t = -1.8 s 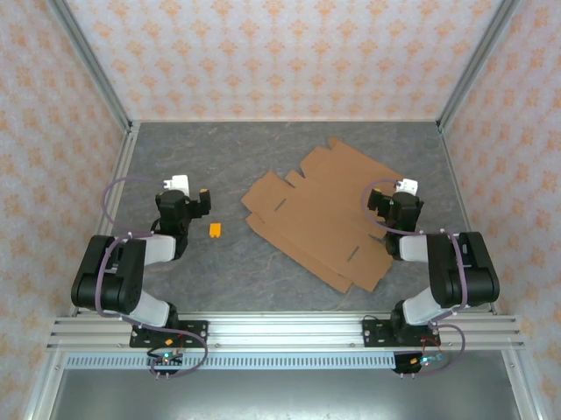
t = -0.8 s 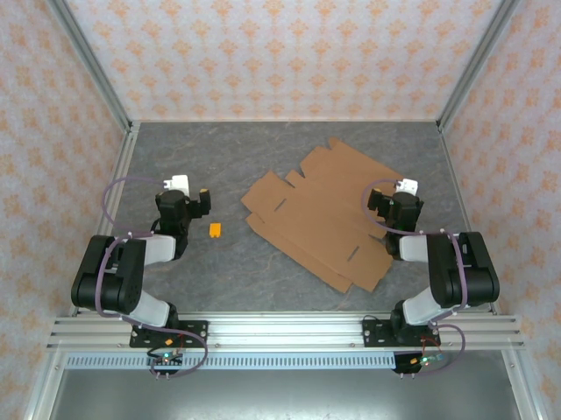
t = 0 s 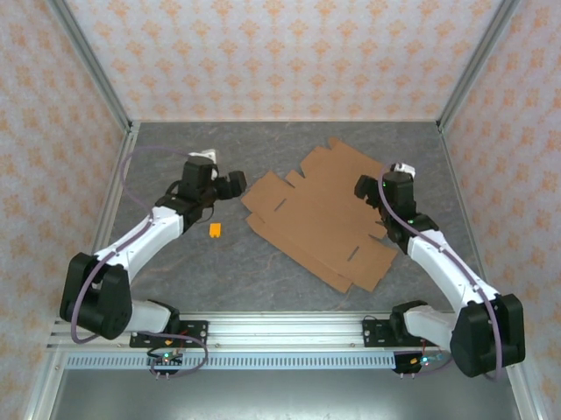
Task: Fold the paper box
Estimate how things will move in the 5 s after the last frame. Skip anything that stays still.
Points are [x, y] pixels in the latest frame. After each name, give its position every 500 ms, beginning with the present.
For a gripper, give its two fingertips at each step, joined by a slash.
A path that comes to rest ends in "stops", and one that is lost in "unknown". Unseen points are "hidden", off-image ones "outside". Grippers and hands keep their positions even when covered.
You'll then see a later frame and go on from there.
brown cardboard box blank: [325, 213] [325, 213] [325, 213] [324, 212] [325, 212] [325, 212] [325, 212] [332, 208] [338, 204] [339, 199] [318, 196]
robot's left gripper: [215, 182]/[240, 177] [250, 234]/[272, 231] [264, 250]/[281, 245] [270, 247]/[283, 242] [272, 238]/[282, 233] [261, 244]/[273, 236] [267, 243]/[276, 235] [278, 234]/[285, 228] [285, 227]/[287, 224] [282, 211]/[283, 211] [249, 165]/[250, 165]
robot's right gripper: [365, 181]/[392, 192] [344, 202]/[368, 209] [338, 206]/[357, 213] [339, 210]/[354, 220] [338, 212]/[352, 223] [339, 211]/[353, 223] [338, 212]/[352, 223] [338, 213]/[351, 224] [337, 213]/[350, 225] [338, 202]/[356, 212] [338, 183]/[361, 187]

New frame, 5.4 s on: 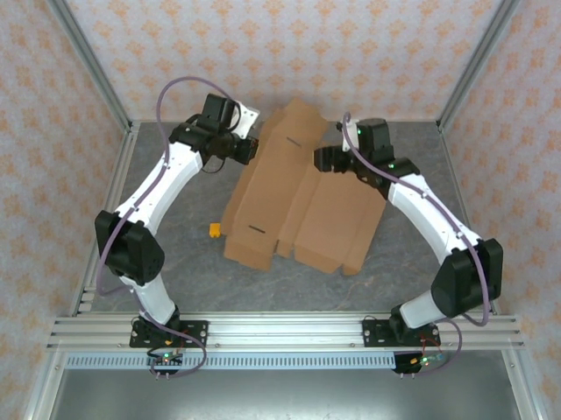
brown cardboard box blank: [302, 194] [293, 201] [291, 198] [293, 193] [294, 194] [291, 194] [284, 198] [286, 198] [293, 196] [296, 193] [299, 190]
robot's left gripper: [254, 149]/[254, 149] [266, 137]/[266, 137] [279, 134]/[279, 134] [293, 139]/[293, 139] [305, 136]/[305, 137] [303, 136]/[303, 136] [290, 128]/[291, 142] [286, 144]/[286, 144] [288, 145]/[288, 146] [287, 146]/[287, 146] [292, 140]/[292, 140]
robot's right gripper: [317, 156]/[339, 152] [315, 127]/[334, 114] [339, 131]/[354, 116] [342, 148]/[359, 136] [337, 144]/[348, 132] [337, 138]/[338, 137] [337, 142]/[337, 142] [337, 142]/[337, 142] [343, 146]/[355, 138] [361, 152]/[376, 152] [333, 187]/[343, 189]

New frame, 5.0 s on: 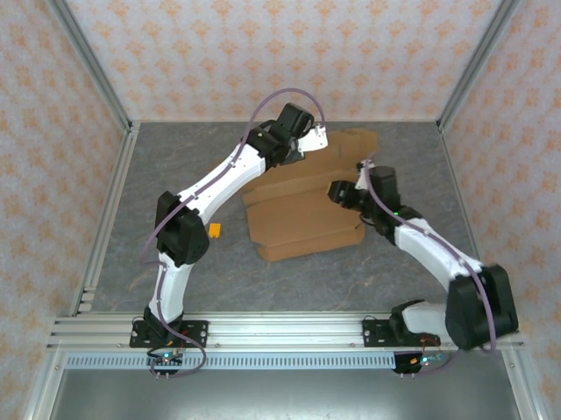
brown cardboard box blank: [299, 190] [298, 193] [297, 193] [297, 194] [297, 200] [297, 203] [296, 193] stops
robot's left gripper: [292, 139]/[293, 140] [291, 141]/[291, 142] [292, 146]/[292, 146] [292, 147]/[292, 148] [290, 154]/[290, 155] [290, 146]/[290, 147] [296, 138]/[296, 138] [299, 146]/[299, 146] stops
robot's right gripper: [331, 187]/[342, 190] [305, 180]/[309, 183] [303, 178]/[306, 181] [304, 178]/[307, 181] [318, 179]/[323, 184] [333, 175]/[344, 177] [363, 142]/[379, 144] [348, 143]/[360, 150] [347, 147]/[358, 156] [342, 146]/[348, 157] [335, 151]/[337, 156]

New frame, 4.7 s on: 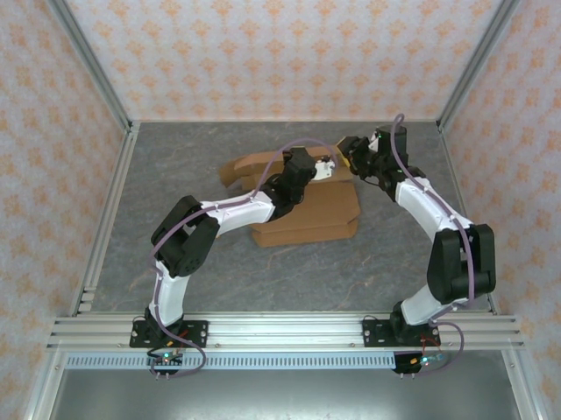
robot's left gripper: [300, 149]/[300, 150] [300, 150]/[300, 150] [300, 152]/[300, 152] [298, 150]/[298, 150] [299, 148]/[299, 148] [299, 148]/[299, 148] [297, 148]/[297, 148] [296, 149]/[296, 149] [290, 143]/[291, 154] [251, 131]/[260, 149] [226, 140]/[241, 150]
robot's right gripper: [338, 146]/[342, 154] [335, 150]/[336, 155] [349, 150]/[359, 158] [352, 166]/[367, 159] [348, 169]/[358, 155] [340, 163]/[346, 151] [338, 159]/[341, 152] [339, 154]/[339, 154] stops

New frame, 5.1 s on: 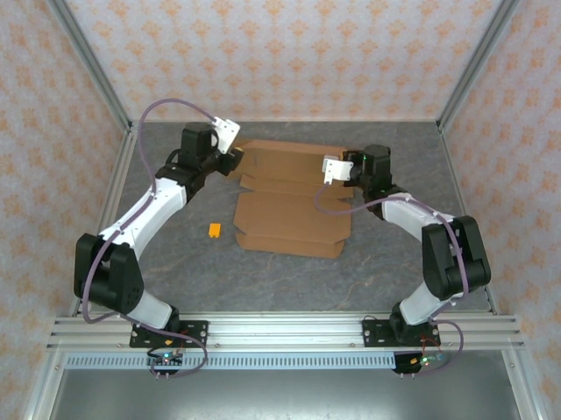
robot's left gripper: [221, 140]/[237, 150] [208, 153]/[226, 159] [238, 132]/[253, 134] [243, 145]/[258, 144] [250, 148]/[263, 146] [255, 147]/[264, 144] [239, 150]/[255, 145] [221, 175]/[240, 171] [232, 191]/[251, 188] [238, 187]/[255, 184] [254, 180]/[269, 179]

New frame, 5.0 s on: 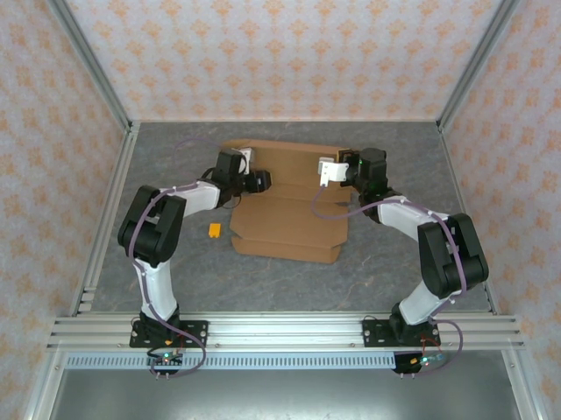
robot's left gripper: [254, 180]/[268, 179] [257, 186]/[272, 185] [222, 172]/[241, 170] [205, 168]/[225, 165] [212, 161]/[228, 161] [221, 162]/[226, 162] [225, 167]/[226, 167] [234, 171]/[235, 171] [247, 174]/[250, 175] [247, 173]/[255, 175] [247, 169]/[258, 172]

